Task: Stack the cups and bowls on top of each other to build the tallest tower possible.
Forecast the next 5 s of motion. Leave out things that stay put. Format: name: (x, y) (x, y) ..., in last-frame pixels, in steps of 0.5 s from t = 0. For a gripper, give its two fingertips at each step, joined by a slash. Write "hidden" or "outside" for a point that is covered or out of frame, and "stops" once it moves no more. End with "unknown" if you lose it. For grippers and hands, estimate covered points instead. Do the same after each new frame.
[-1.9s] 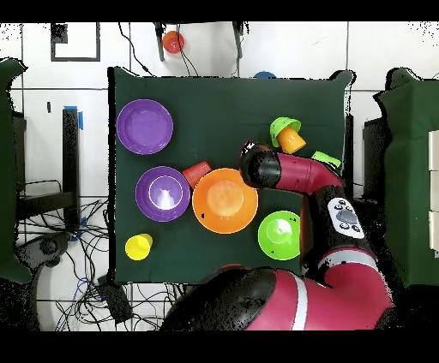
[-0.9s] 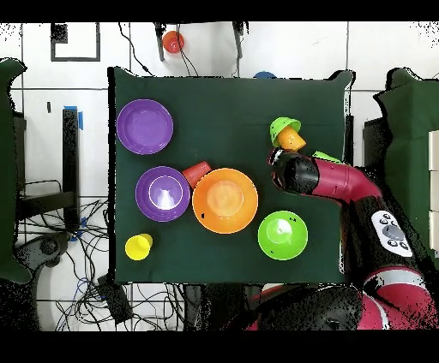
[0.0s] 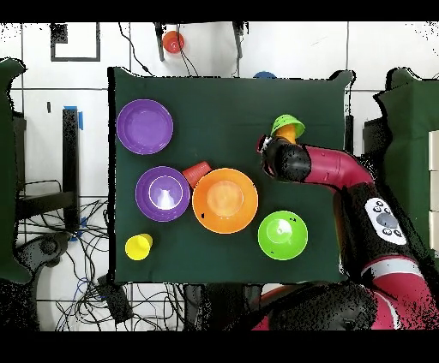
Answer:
large orange bowl: (225, 201) (225, 201) (225, 201) (225, 201) (225, 201) (225, 201) (225, 201) (222, 204) (219, 209) (217, 211) (218, 213)
small green bowl: (288, 127) (287, 129) (287, 127) (288, 129) (289, 130) (292, 132) (296, 134) stops
orange cup: (285, 138) (282, 135) (281, 134) (282, 135) (284, 137) (287, 141) (290, 146) stops
gripper: (267, 141)/(279, 146) (259, 135)/(271, 139) (255, 132)/(267, 136) (258, 136)/(269, 140) (252, 135)/(264, 138) (226, 136)/(239, 137) (209, 149)/(221, 149) (219, 164)/(231, 164) (239, 165)/(250, 166) (247, 170)/(258, 170) (252, 171)/(262, 170)

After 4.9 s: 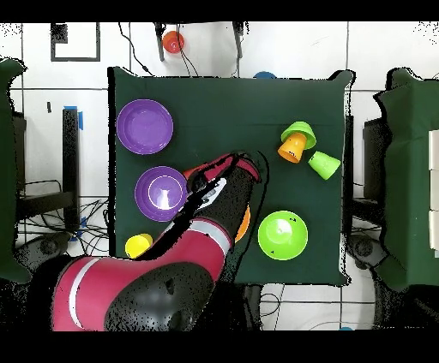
large orange bowl: (217, 213) (218, 215) (218, 215) (218, 215) (218, 215) (218, 215) (218, 215) (218, 215) (218, 215) (216, 219) (216, 223)
red cup: (198, 175) (200, 178) (202, 179) (202, 179) (202, 179) (202, 179) (202, 179) (202, 179) (202, 179) (202, 180) (203, 182)
gripper: (250, 171)/(260, 170) (259, 172)/(270, 172) (264, 169)/(276, 172) (266, 168)/(277, 172) (264, 168)/(275, 172) (262, 168)/(274, 172) (260, 168)/(271, 172) (251, 170)/(262, 174) (245, 173)/(257, 176) (245, 179)/(257, 182) (245, 182)/(256, 185)

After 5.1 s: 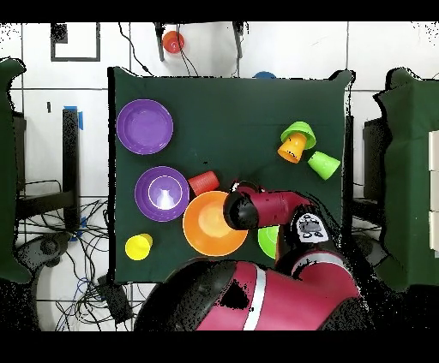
gripper: (244, 182)/(256, 185) (243, 182)/(255, 185) (244, 182)/(255, 185) (247, 174)/(259, 178) (248, 159)/(261, 163) (238, 155)/(251, 158) (221, 175)/(234, 177) (215, 198)/(229, 200) (222, 207)/(235, 209) (228, 209)/(241, 212) (232, 210)/(245, 213)

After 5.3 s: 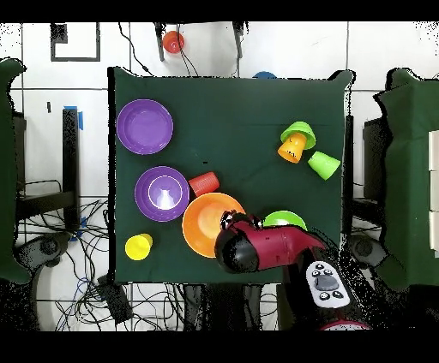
large orange bowl: (215, 225) (215, 225) (215, 225) (216, 227) (216, 226) (218, 221) (223, 209) (223, 202) (219, 196) (219, 186) (222, 167)
red cup: (204, 184) (204, 184) (204, 184) (204, 185) (205, 186) (205, 184) (202, 176) (200, 167) (199, 162) (198, 158) (194, 138)
gripper: (236, 212)/(249, 214) (236, 218)/(249, 221) (236, 227)/(248, 229) (235, 227)/(247, 229) (236, 228)/(247, 229) (239, 224)/(249, 225) (247, 212)/(250, 213) (252, 203)/(252, 203) (247, 196)/(247, 196) (248, 186)/(248, 186) (251, 166)/(251, 166)

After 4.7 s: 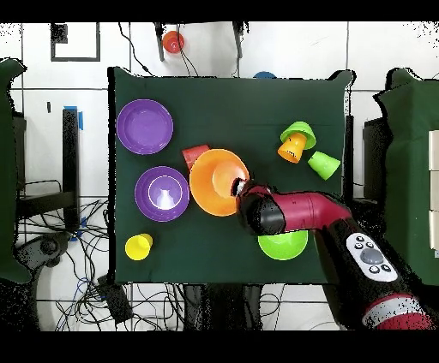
large orange bowl: (219, 182) (223, 160) (226, 145) (228, 133) (229, 123) (230, 117) stops
red cup: (197, 156) (193, 131) (193, 112) (195, 99) (197, 91) (199, 83) (203, 69) (225, 65) (233, 72) (224, 72) (222, 69)
gripper: (249, 182)/(249, 182) (252, 162)/(252, 162) (253, 150)/(253, 150) (253, 143)/(253, 143) (251, 135)/(251, 135) (246, 128)/(257, 132) (246, 132)/(258, 135) (246, 131)/(257, 135) (248, 129)/(260, 133) (253, 127)/(266, 131) (252, 133)/(265, 136)

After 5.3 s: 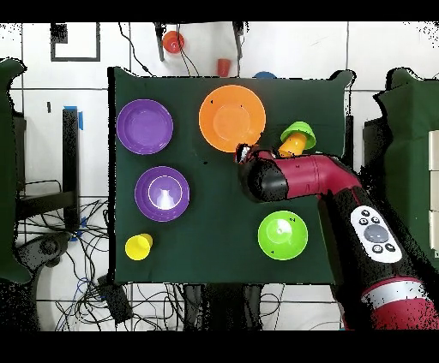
gripper: (248, 146)/(261, 149) (247, 160)/(260, 162) (251, 182)/(264, 183) (251, 199)/(264, 200) (253, 197)/(266, 198) (258, 200)/(271, 201) (266, 207)/(279, 209) (262, 206)/(276, 207) (246, 207)/(259, 207) (239, 218)/(252, 218) (244, 224)/(257, 224)

